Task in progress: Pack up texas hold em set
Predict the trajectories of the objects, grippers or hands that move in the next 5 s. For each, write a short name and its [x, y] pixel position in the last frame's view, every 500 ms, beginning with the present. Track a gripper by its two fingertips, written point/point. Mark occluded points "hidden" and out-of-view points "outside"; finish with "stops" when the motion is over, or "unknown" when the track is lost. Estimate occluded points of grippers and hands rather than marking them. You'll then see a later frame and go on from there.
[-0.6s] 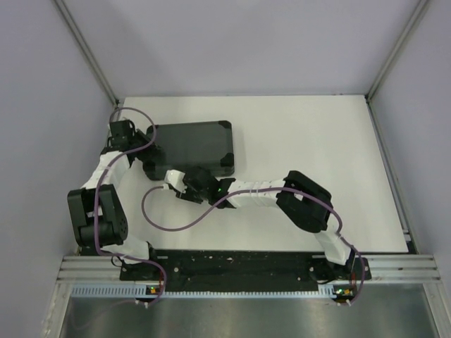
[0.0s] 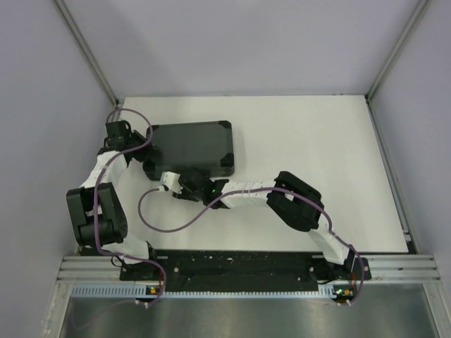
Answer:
robot's left gripper: [157, 152]/[159, 150] [157, 152]/[159, 150] [158, 152]/[159, 150] [158, 152]/[159, 150] [159, 150]/[160, 148] [159, 150]/[159, 148] [157, 155]/[158, 154] [170, 175]/[178, 168] [186, 180]/[189, 177] stops
robot's right gripper: [187, 191]/[189, 183] [186, 185]/[186, 184] [187, 175]/[187, 174] [187, 174]/[188, 172] [189, 172]/[191, 165] [193, 150]/[198, 143] [220, 140]/[237, 132] [229, 139]/[245, 135] [226, 146]/[234, 146] [228, 147]/[233, 147] [227, 148]/[232, 149]

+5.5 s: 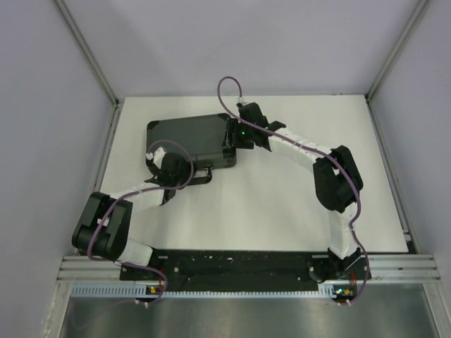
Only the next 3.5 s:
dark grey poker case: [191, 145] [192, 144] [192, 144] [192, 143] [191, 141] [186, 140] [179, 143] [178, 145]
robot's left gripper: [191, 175]/[191, 175] [192, 174]/[192, 174] [192, 174]/[193, 174] [193, 173]/[193, 173] [193, 170]/[193, 170] [189, 169]/[189, 169] [177, 171]/[180, 169] [153, 169]/[174, 155]
robot's right gripper: [223, 146]/[235, 147] [221, 118]/[235, 117] [217, 118]/[231, 116] [219, 120]/[228, 119] [220, 129]/[229, 128] [218, 135]/[226, 135] [209, 146]/[217, 146] [213, 140]/[229, 137]

